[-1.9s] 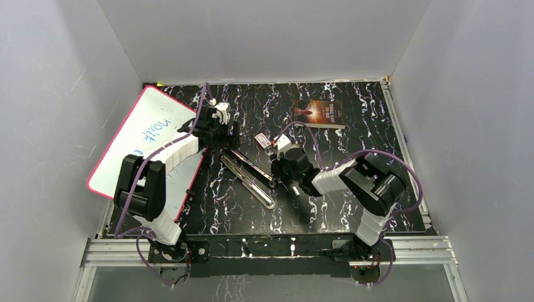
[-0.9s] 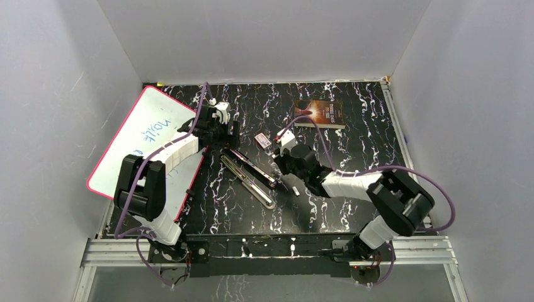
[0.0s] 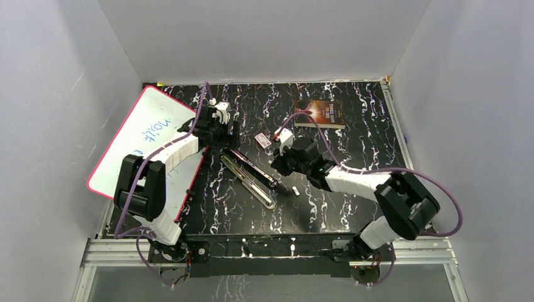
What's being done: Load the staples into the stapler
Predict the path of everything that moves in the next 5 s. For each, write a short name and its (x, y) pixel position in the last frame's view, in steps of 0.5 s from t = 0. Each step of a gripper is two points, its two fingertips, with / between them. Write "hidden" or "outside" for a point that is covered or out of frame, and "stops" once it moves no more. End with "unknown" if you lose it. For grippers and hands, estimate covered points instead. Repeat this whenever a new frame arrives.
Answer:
robot's right gripper: (272, 164)/(273, 163) (273, 160)/(274, 159) (270, 159)/(275, 155) (270, 162)/(277, 157) (272, 158)/(274, 157) (273, 158)/(274, 157) (269, 157)/(270, 155) (262, 170)/(263, 168) stops

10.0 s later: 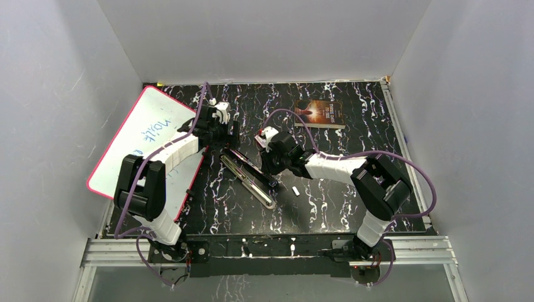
robot's right gripper: (262, 169)/(265, 168) (262, 171)/(265, 169) (262, 170)/(264, 169) (263, 165)/(264, 165) (275, 159)/(275, 159) (282, 161)/(283, 160) (281, 164)/(283, 162) (279, 166)/(283, 161) (275, 166)/(281, 162) (277, 164)/(278, 163) (280, 160)/(280, 160)

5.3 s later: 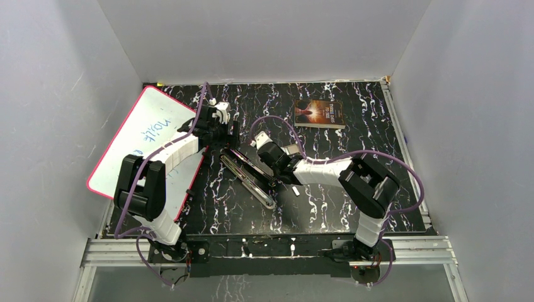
silver staple strip: (295, 191) (295, 191) (295, 191) hidden hidden hidden hidden hidden hidden (233, 203) (233, 203)
robot's right gripper: (280, 159)/(281, 159) (280, 164)/(289, 159) (288, 182)/(301, 177) (292, 191)/(299, 189) (294, 189)/(296, 188) (246, 194)/(247, 193) (235, 204)/(236, 202) (231, 207)/(234, 201) stops

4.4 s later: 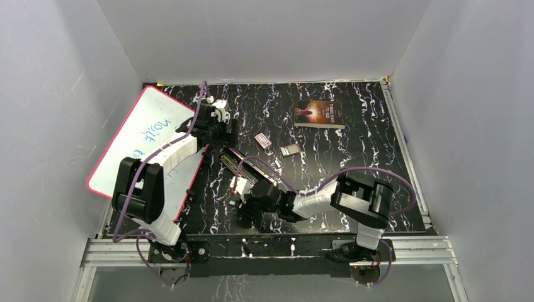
robot's right gripper: (238, 210)/(241, 202) (234, 209)/(237, 201) (236, 208)/(237, 204) (235, 207)/(237, 203) (234, 205)/(235, 202) (234, 205)/(236, 199) (234, 203)/(235, 201) (235, 204)/(235, 201) (250, 175)/(251, 173) (267, 174)/(268, 173) (264, 171)/(266, 169)

